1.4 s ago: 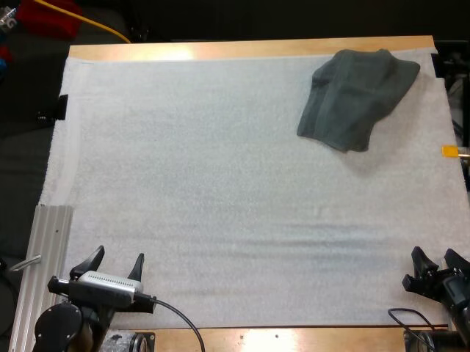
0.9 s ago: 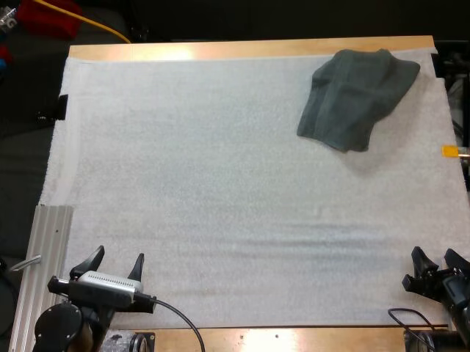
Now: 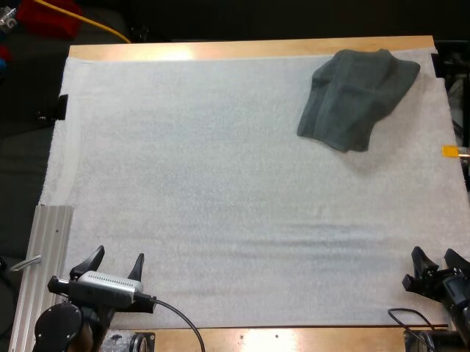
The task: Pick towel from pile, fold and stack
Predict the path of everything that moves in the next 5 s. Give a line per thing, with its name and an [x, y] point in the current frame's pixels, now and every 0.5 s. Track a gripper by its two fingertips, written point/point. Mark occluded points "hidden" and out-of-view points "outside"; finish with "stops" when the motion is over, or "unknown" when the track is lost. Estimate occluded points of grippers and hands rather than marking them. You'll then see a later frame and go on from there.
robot's left gripper: [105, 253]/[141, 257] [106, 253]/[141, 261] [126, 239]/[159, 254] [152, 223]/[180, 244] [167, 219]/[193, 238] stops
robot's right gripper: [418, 253]/[453, 249] [419, 250]/[455, 245] [424, 232]/[461, 225] [408, 209]/[441, 198] [395, 182]/[425, 178] [386, 146]/[411, 150] [352, 132]/[374, 140] [348, 131]/[367, 143] [343, 130]/[360, 145] [346, 132]/[347, 133] [344, 102]/[345, 103]

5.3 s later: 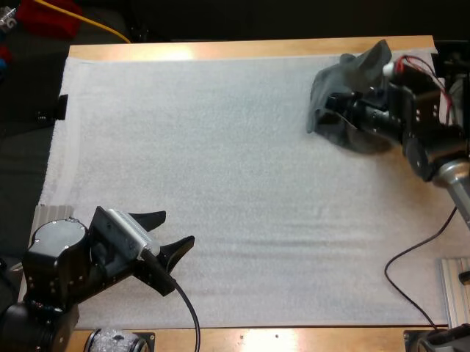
dark grey towel: [355, 105] [319, 139] [282, 174] [257, 201] [277, 197] [287, 192] stops
robot's right gripper: [337, 93]/[338, 93] [309, 100]/[310, 99] [249, 144]/[249, 143] [246, 181]/[247, 180] [275, 189]/[278, 185] [306, 158]/[312, 155] [297, 167]/[327, 156] [320, 175]/[354, 162] [321, 205]/[357, 191] [319, 244]/[355, 238] [305, 251]/[333, 257]

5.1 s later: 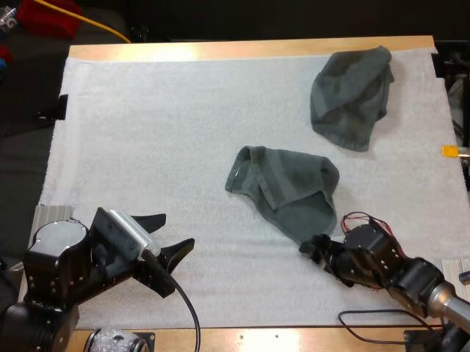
dark grey towel: [287, 191] [287, 191] [287, 191] [287, 191] [287, 192] [287, 194] [287, 195] [293, 206] [299, 218] [303, 227] [303, 227]
robot's left gripper: [167, 221]/[193, 240] [167, 221]/[193, 240] [167, 221]/[193, 240] [167, 221]/[193, 240] [167, 221]/[193, 240] [167, 221]/[193, 240] [171, 220]/[196, 237] [187, 205]/[211, 214] [207, 207]/[228, 210] [219, 210]/[238, 210] [237, 230]/[257, 232]
robot's right gripper: [303, 248]/[330, 256] [309, 243]/[330, 256] [303, 238]/[323, 251] [302, 236]/[318, 247] [311, 242]/[315, 244] [310, 251]/[311, 251] [314, 256]/[315, 255] [347, 288]/[348, 287] [351, 285]/[352, 285] [347, 281]/[348, 281] [348, 281]/[349, 280]

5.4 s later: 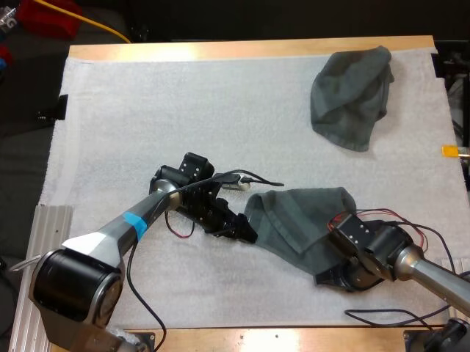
dark grey towel: [303, 227] [303, 227] [294, 219] [284, 211] [275, 203] [275, 207] [275, 210] [273, 226] [267, 255] [261, 269] [262, 263]
robot's left gripper: [243, 236]/[262, 235] [248, 244]/[266, 243] [246, 242]/[247, 242] [239, 225]/[239, 226] [227, 200]/[228, 200] [222, 188]/[223, 188] [225, 199]/[226, 199] [213, 216]/[214, 217] [191, 252]/[192, 252] [189, 265]/[190, 265] [191, 258]/[192, 258]
robot's right gripper: [347, 280]/[348, 280] [344, 277]/[345, 277] [344, 277]/[345, 277] [336, 252]/[337, 251] [322, 208]/[323, 207] [322, 191]/[324, 191] [333, 194]/[334, 193] [333, 211]/[335, 210] [335, 241]/[336, 240] [330, 262]/[332, 261] [322, 249]/[324, 247]

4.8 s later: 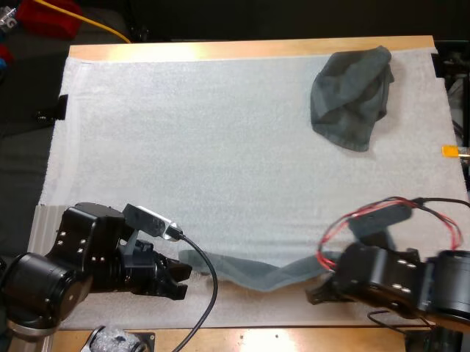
dark grey towel: [261, 270] [264, 252] [264, 230] [262, 222] [261, 217] [261, 213] [261, 207] stops
robot's left gripper: [187, 268]/[188, 268] [202, 234]/[203, 234] [213, 199]/[215, 199] [216, 186]/[217, 185] [219, 176]/[219, 176] [219, 176]/[219, 175] [219, 164]/[223, 159] [220, 159]/[229, 145] [213, 139]/[224, 130] [186, 165]/[206, 160] [170, 201]/[197, 201]
robot's right gripper: [329, 258]/[331, 257] [323, 219]/[325, 218] [318, 178]/[319, 177] [315, 177]/[316, 176] [307, 167]/[309, 167] [307, 156]/[308, 156] [305, 143]/[306, 144] [294, 134]/[309, 137] [297, 134]/[330, 131] [315, 151]/[350, 143] [336, 171]/[374, 159]

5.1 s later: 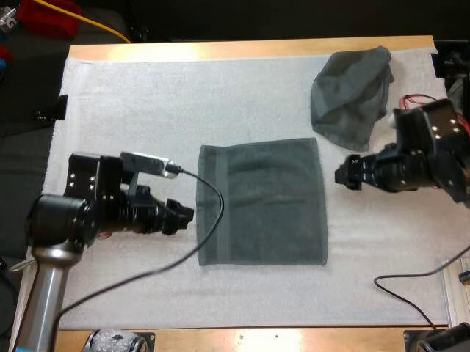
robot's left gripper: [167, 207]/[194, 208] [155, 231]/[183, 233] [152, 243]/[180, 245] [154, 261]/[182, 262] [154, 261]/[182, 262] [154, 261]/[182, 262] [154, 261]/[182, 262] [154, 261]/[182, 262] [154, 261]/[182, 262] [154, 261]/[182, 262] [154, 251]/[185, 253]
robot's right gripper: [340, 176]/[379, 164] [357, 202]/[398, 189] [352, 245]/[388, 239] [332, 256]/[361, 258] [327, 256]/[351, 264] [321, 252]/[344, 262] [317, 253]/[339, 263] [313, 250]/[334, 261] [311, 243]/[330, 254] [315, 244]/[325, 250] [322, 250]/[323, 250]

